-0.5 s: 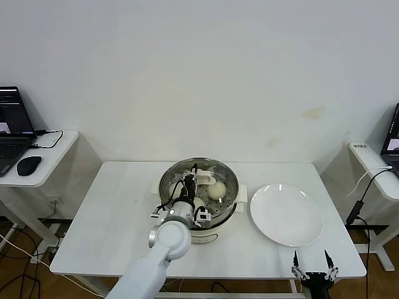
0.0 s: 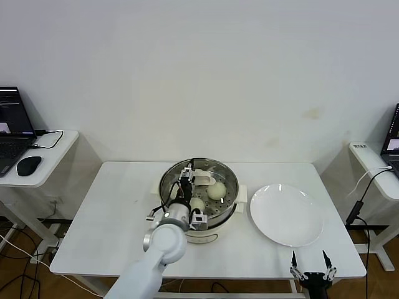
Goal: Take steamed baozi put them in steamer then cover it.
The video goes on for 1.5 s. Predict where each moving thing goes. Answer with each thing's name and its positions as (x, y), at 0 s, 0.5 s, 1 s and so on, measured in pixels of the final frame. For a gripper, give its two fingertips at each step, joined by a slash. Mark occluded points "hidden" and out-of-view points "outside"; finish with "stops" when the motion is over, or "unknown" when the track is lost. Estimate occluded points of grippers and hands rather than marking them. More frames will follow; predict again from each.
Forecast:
robot's left gripper: (194, 160)/(196, 170) (178, 168)/(188, 188) (137, 192)/(166, 204) (110, 229)/(141, 229)
robot's right gripper: (326, 253)/(298, 252) (326, 254)/(298, 253) (322, 253)/(294, 254) (307, 252)/(280, 257)

